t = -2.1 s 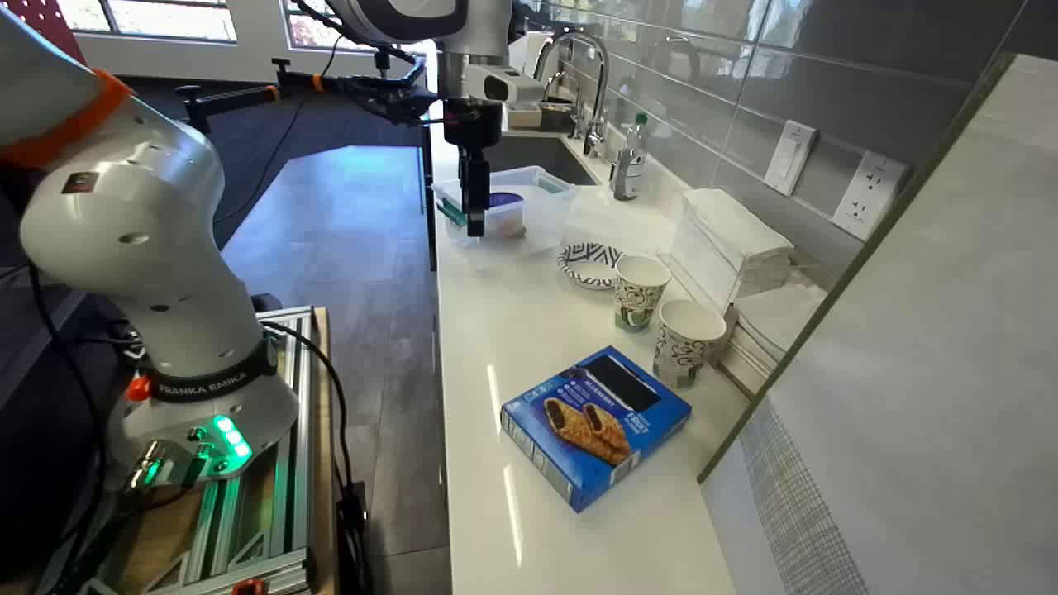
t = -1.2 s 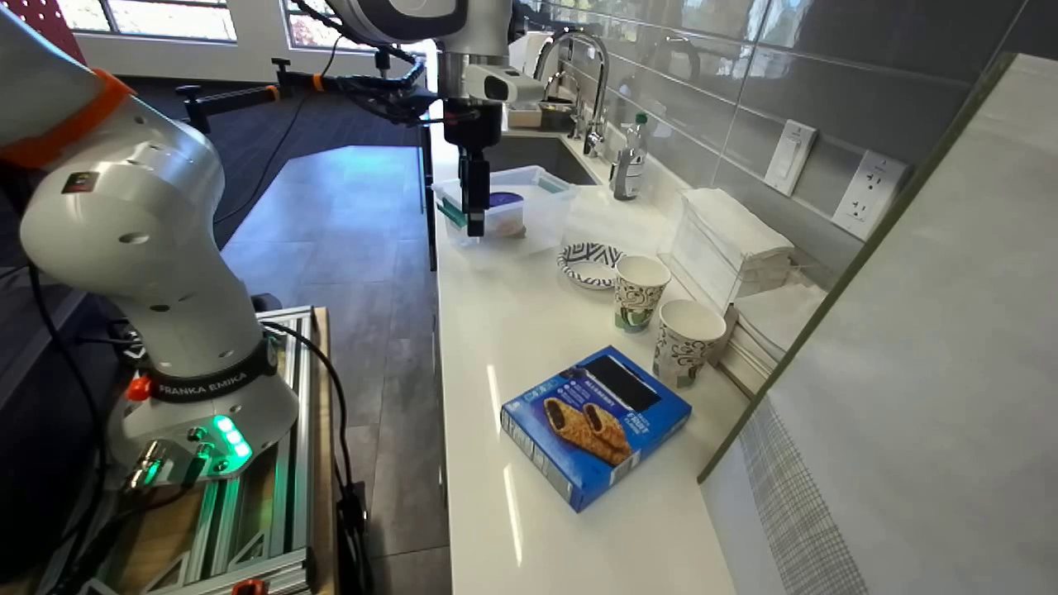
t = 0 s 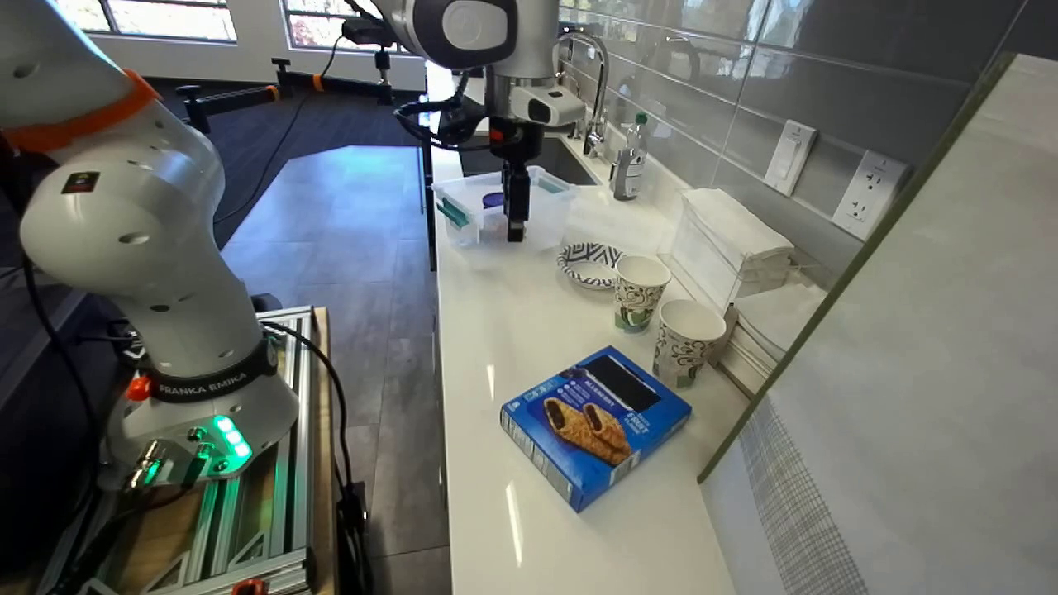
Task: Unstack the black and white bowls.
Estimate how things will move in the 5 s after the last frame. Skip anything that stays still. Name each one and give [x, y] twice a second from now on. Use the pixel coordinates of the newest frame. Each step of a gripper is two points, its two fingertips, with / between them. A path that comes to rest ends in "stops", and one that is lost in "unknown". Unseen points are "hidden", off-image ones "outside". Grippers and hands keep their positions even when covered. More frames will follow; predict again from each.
gripper: [516, 241]/[511, 216] [531, 253]/[536, 227] [556, 266]/[567, 244] [570, 276]/[579, 261] [577, 282]/[584, 270] stops

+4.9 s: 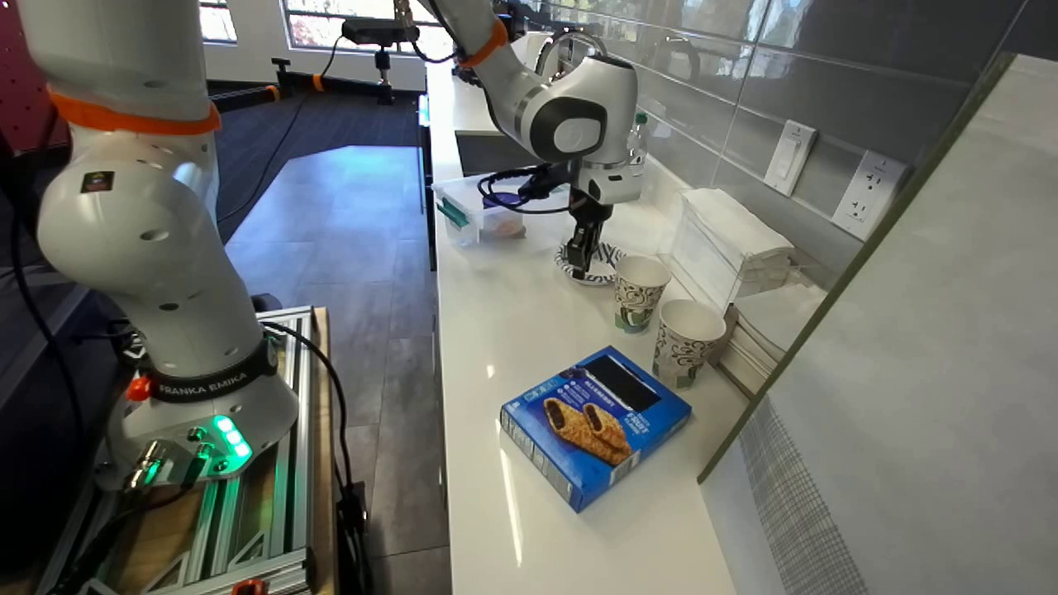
black and white patterned bowl: [592, 263] [592, 263] [595, 261] [595, 251] [595, 240] [574, 239] [533, 247] [510, 279] stops
gripper: [579, 278]/[584, 271] [581, 277]/[582, 274] [584, 273]/[584, 272] [590, 260]/[591, 259] [592, 245]/[592, 244] [571, 231]/[572, 228] [529, 237]/[529, 235] [505, 263]/[507, 260] [505, 282]/[507, 278] [519, 279]/[521, 275] [529, 275]/[529, 275]

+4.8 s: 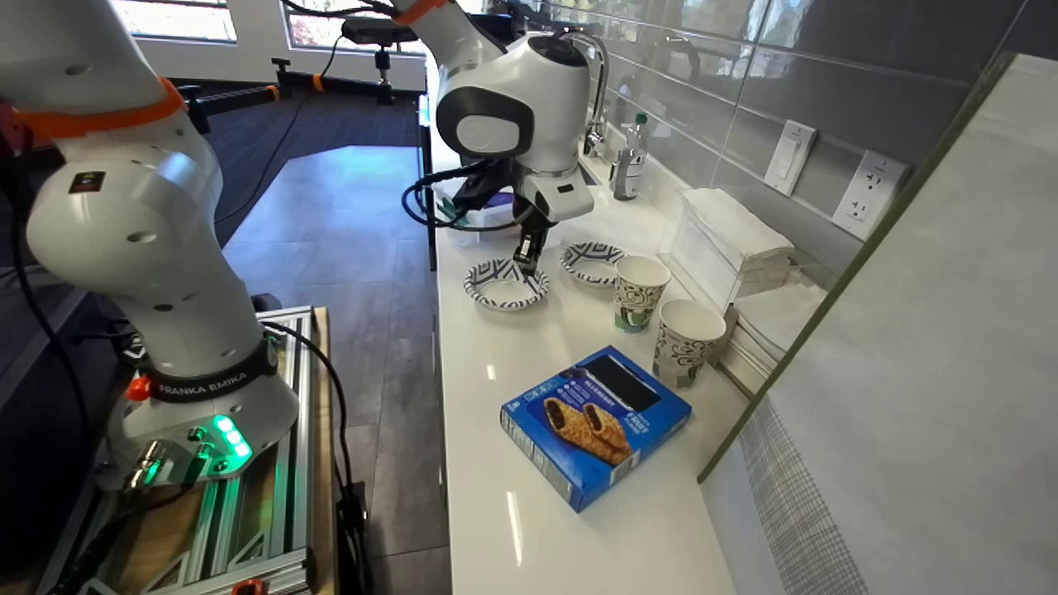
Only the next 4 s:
black and white patterned bowl: [506, 286] [506, 286] [509, 290] [515, 297] [527, 310] [536, 317] stops
gripper: [528, 275]/[529, 273] [525, 280]/[525, 280] [520, 295]/[520, 295] [527, 305]/[528, 305] [543, 322]/[543, 322] [550, 329]/[551, 328] [558, 291]/[558, 290] [534, 225]/[536, 213] [499, 114]/[497, 101]

